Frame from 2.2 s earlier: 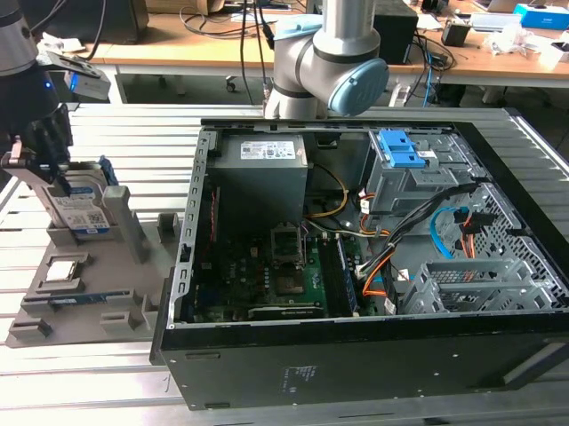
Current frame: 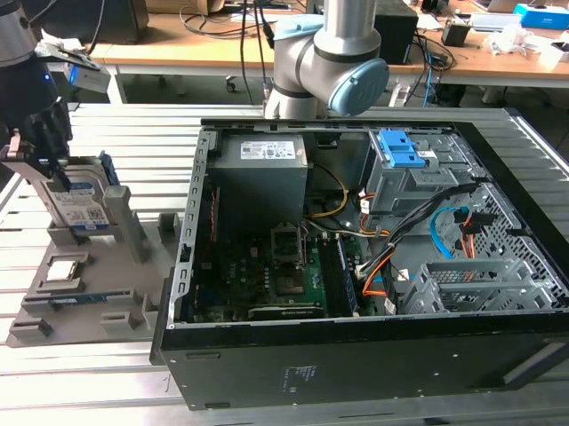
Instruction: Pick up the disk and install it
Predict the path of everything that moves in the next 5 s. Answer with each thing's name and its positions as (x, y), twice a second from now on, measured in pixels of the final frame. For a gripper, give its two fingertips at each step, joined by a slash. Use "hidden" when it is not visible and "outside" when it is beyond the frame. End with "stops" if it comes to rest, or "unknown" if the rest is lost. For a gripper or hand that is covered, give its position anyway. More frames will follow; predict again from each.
hard disk in blue caddy: (77, 196) (74, 189) (71, 182) (68, 174) (64, 167) (62, 161) (60, 155) (58, 151) (56, 146) (54, 140) (51, 133)
gripper: (55, 178)/(48, 192) (51, 172)/(45, 185) (48, 165)/(40, 178) (43, 157)/(36, 170) (39, 149)/(31, 162) (35, 141)/(27, 154) (32, 135)/(24, 148) (29, 129)/(20, 142) (26, 124)/(17, 137) (23, 118)/(14, 130) (18, 108)/(8, 121)

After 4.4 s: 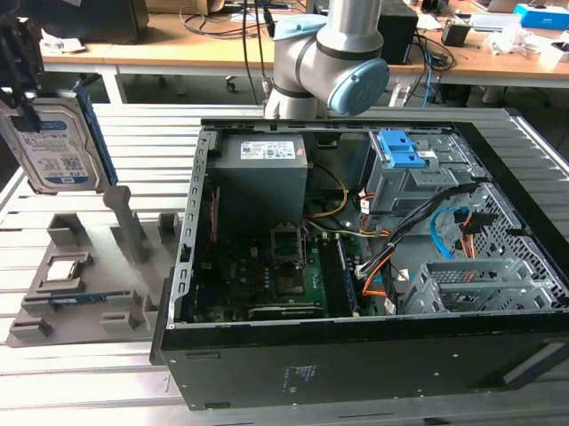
hard disk in blue caddy: (54, 142) (52, 134) (49, 127) (47, 121) (45, 114) (42, 106) (40, 99) (36, 91) (33, 82) (30, 75) (27, 67)
gripper: (24, 119)/(15, 132) (19, 110)/(10, 123) (15, 103)/(6, 115) (12, 95)/(1, 108) (8, 88)/outside (4, 81)/outside outside outside outside outside outside

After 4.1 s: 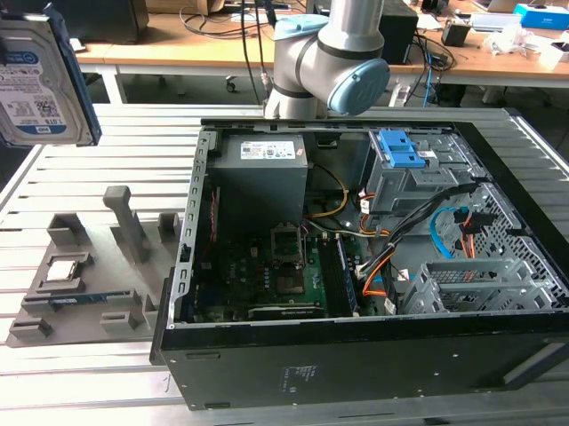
hard disk in blue caddy: (32, 81) (29, 73) (26, 65) (23, 58) (20, 50) (16, 41) (12, 32) (9, 23) (10, 19) (11, 16) (12, 12)

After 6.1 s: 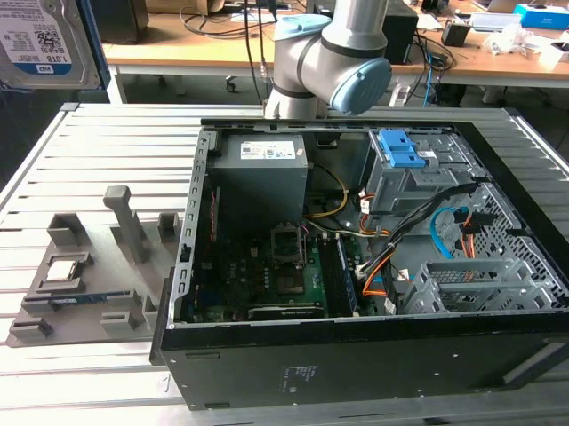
hard disk in blue caddy: (35, 8) (44, 8) (54, 8) (66, 8) (86, 8) (106, 8) (129, 7) (151, 7) (174, 6) (201, 6) (210, 5)

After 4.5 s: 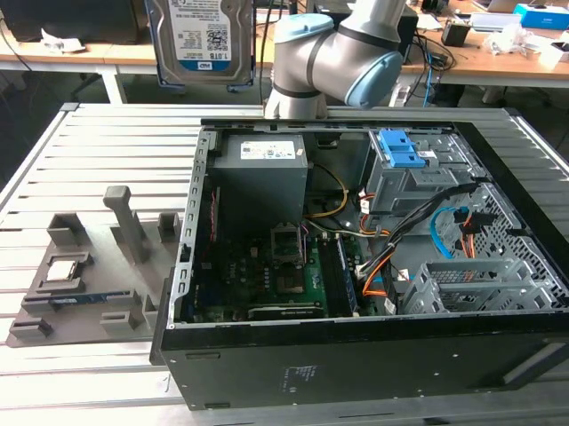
hard disk in blue caddy: (201, 6) (210, 5) (215, 3) (217, 1) (222, 3) (227, 5) (231, 8) (236, 10) (238, 12) stops

